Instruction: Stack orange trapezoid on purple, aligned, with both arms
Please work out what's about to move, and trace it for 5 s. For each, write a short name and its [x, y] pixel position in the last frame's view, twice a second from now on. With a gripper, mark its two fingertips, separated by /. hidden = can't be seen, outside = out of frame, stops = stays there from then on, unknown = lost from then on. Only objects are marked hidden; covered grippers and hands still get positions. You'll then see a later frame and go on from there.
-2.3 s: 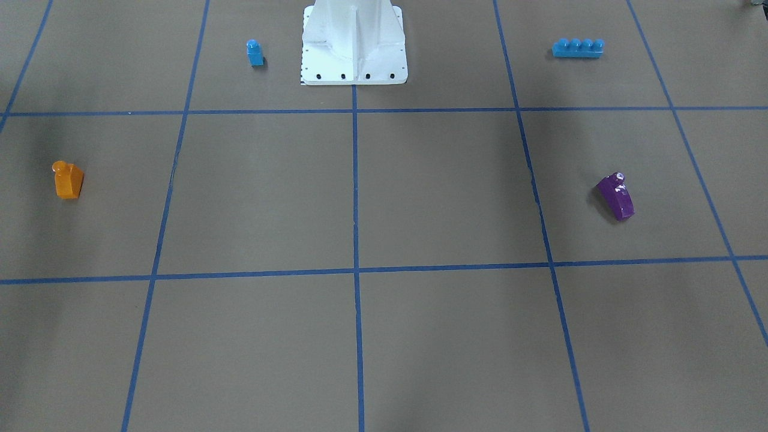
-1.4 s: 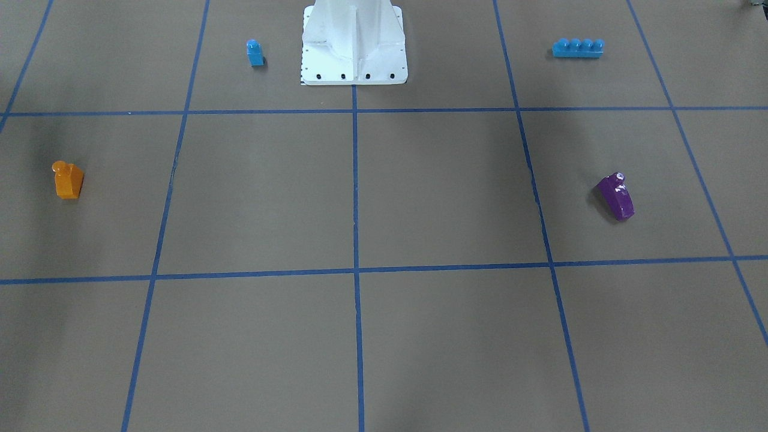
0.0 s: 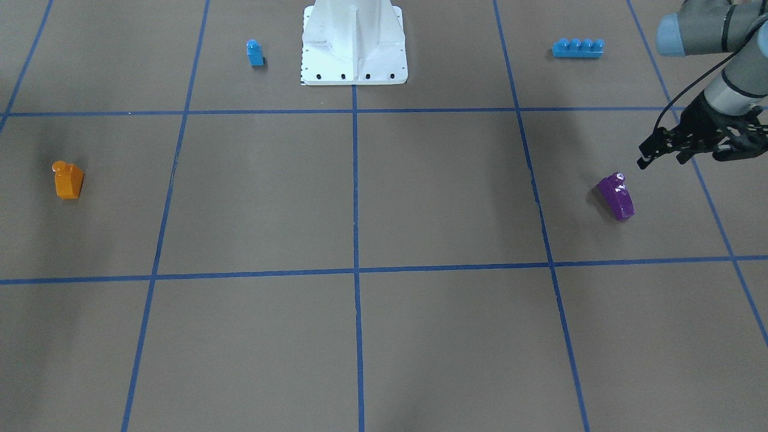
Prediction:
purple trapezoid block: [616, 197] [616, 197] [616, 198] [615, 198] [606, 200] [583, 204] [518, 203] [430, 199] [388, 200] [361, 200] [355, 200]
robot's left gripper: [679, 167]/[643, 171] [638, 174]/[603, 178] [628, 189]/[598, 193] [622, 193]/[601, 196] [618, 193]/[603, 195] [602, 197]/[589, 198] [533, 204]/[518, 204] [434, 193]/[418, 191] [385, 200]/[369, 198] [364, 194]/[349, 192] [361, 195]/[345, 193]

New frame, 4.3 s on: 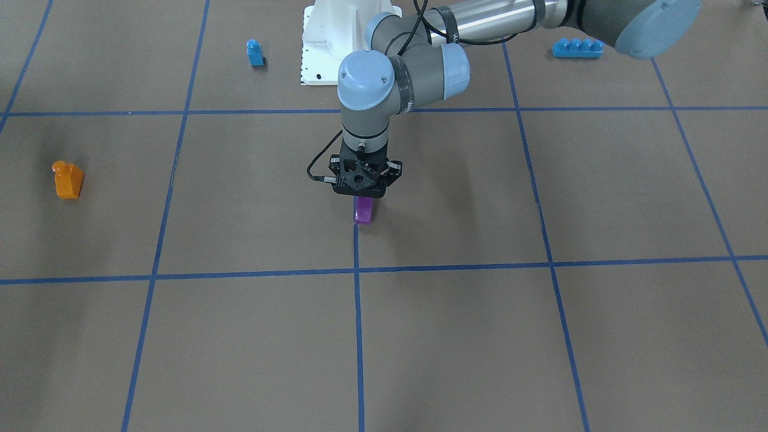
orange trapezoid block: [67, 180] [67, 180] [67, 180] [67, 180] [67, 180] [67, 180] [67, 180] [68, 180] [73, 183] [109, 188] [189, 197]
robot's left gripper: [373, 196]/[358, 194] [360, 194]/[345, 192] [366, 195]/[344, 193] [398, 195]/[353, 189] [538, 188]/[491, 174] [623, 170]/[576, 154] [633, 163]/[586, 147] stops
robot's right gripper: outside outside outside outside [40, 195]/outside [59, 185]/[12, 191] [75, 180]/[31, 185] [80, 178]/[41, 182] [75, 180]/[58, 182] [103, 192]/[87, 195] [181, 201]/[164, 203]

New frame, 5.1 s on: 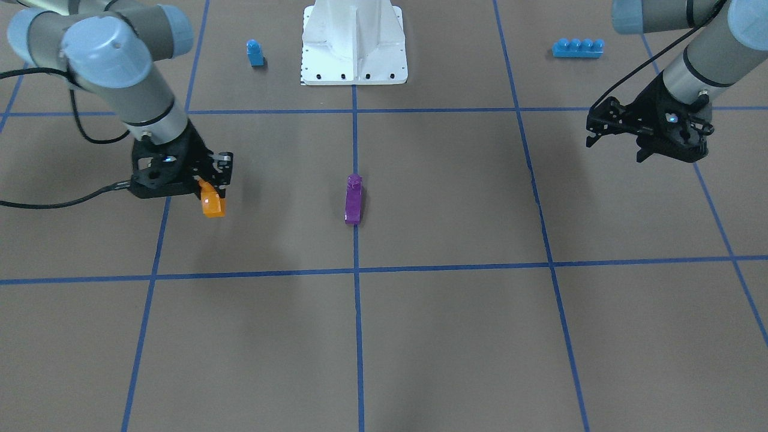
orange trapezoid block: [211, 199] [275, 191] [339, 183] [356, 181] stops
robot's left gripper: [637, 162]/[591, 148] [669, 160]/[621, 145] [677, 157]/[629, 142] stops
robot's right gripper: [219, 197]/[201, 199] [348, 190]/[331, 189] [369, 182]/[353, 181] [363, 183]/[347, 181] [366, 183]/[350, 182] [361, 184]/[346, 182] stops

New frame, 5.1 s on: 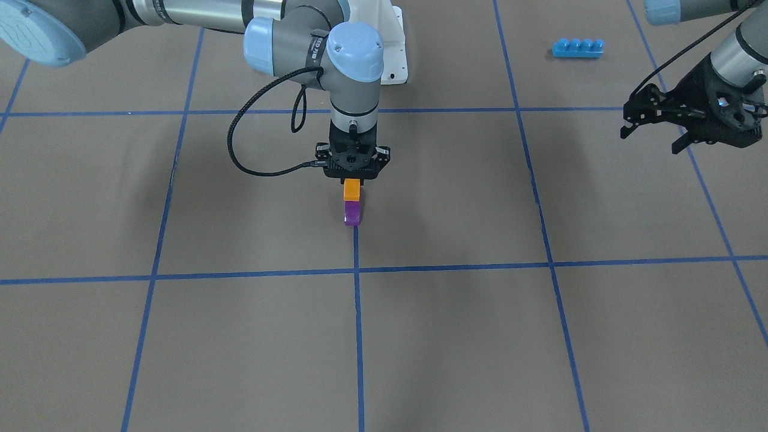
robot's left gripper: [673, 153]/[625, 139] [673, 153]/[625, 139] [673, 153]/[625, 139] [672, 153]/[624, 138] [675, 153]/[627, 139] [722, 147]/[673, 139] outside/[753, 138] outside outside outside outside
robot's right gripper: [359, 185]/[343, 184] [356, 187]/[341, 186] [356, 187]/[341, 186] [367, 184]/[333, 183] [362, 193]/[316, 192] [239, 223]/[185, 227] [61, 240]/outside outside outside stops

